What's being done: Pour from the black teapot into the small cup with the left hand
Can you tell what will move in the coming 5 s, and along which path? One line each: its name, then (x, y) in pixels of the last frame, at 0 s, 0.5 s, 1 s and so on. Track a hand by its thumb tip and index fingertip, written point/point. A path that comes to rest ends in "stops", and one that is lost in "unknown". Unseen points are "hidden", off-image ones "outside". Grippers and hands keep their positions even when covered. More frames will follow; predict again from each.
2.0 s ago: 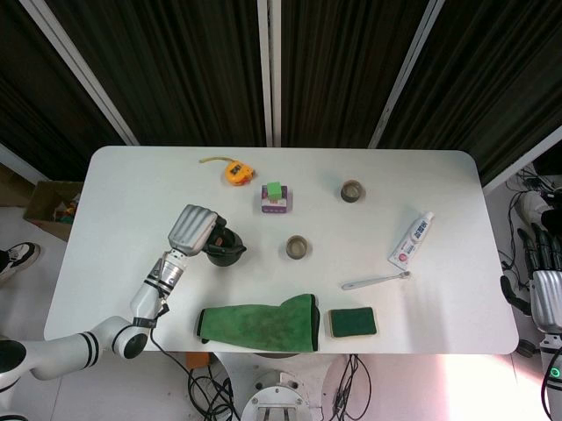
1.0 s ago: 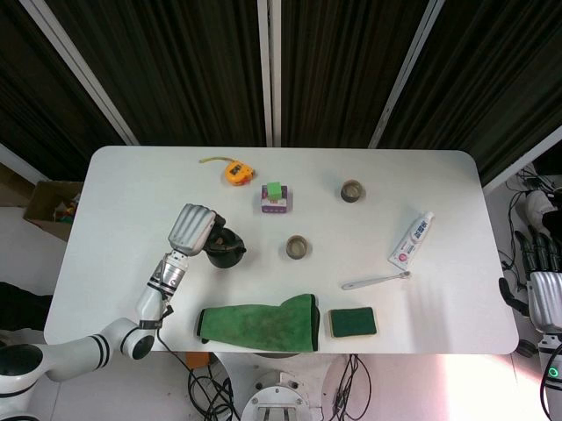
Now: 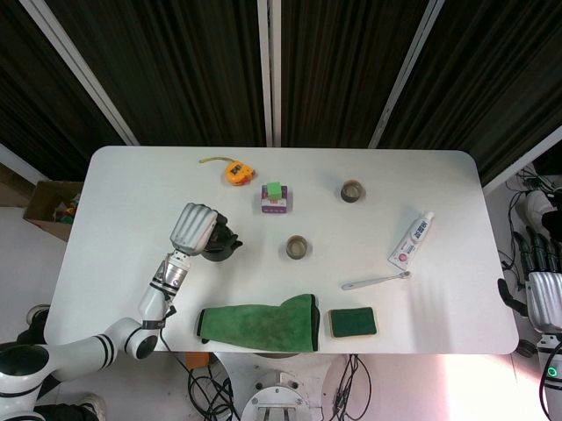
black teapot: (219, 243) (237, 242) (253, 240) (264, 238) (270, 236) (271, 235) (270, 234) (268, 232) stops
left robot hand: (237, 236)/(220, 229) (257, 239)/(243, 232) (273, 237)/(262, 231) (285, 237)/(276, 230) (292, 235)/(284, 228) stops

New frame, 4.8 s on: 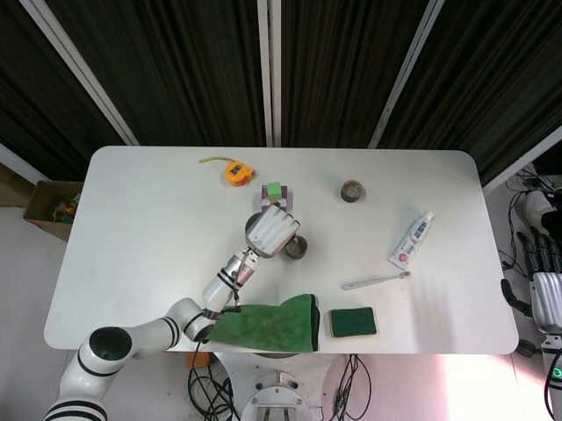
black teapot: (265, 231) (265, 231) (265, 230) (264, 230) (264, 229) (264, 229) (263, 229) (270, 233) (242, 236) (218, 239) (217, 246)
left robot hand: (293, 236)/(286, 226) (293, 236)/(286, 226) (293, 237)/(286, 227) (292, 238)/(286, 227) (292, 238)/(287, 228) (292, 239)/(287, 228) (292, 238)/(285, 227) (295, 234)/(286, 227) (263, 231)/(249, 225) (235, 230)/(218, 224) (233, 235)/(213, 230)
right robot hand: (504, 279)/(518, 232) (503, 279)/(517, 232) (503, 279)/(516, 232) (503, 280)/(516, 232) (503, 279)/(516, 232) (502, 279)/(516, 232) (501, 280)/(515, 232) (501, 279)/(515, 232) (493, 278)/(505, 231) (487, 279)/(497, 231) (487, 280)/(495, 232)

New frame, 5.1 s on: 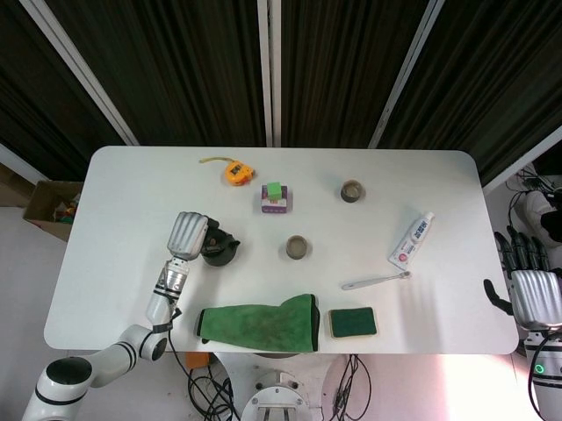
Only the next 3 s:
left robot hand: (233, 236)/(212, 231) (233, 239)/(213, 233) (237, 243)/(215, 234) (240, 245)/(219, 234) (241, 246)/(223, 233) (239, 246)/(225, 229) (182, 251)/(169, 196)

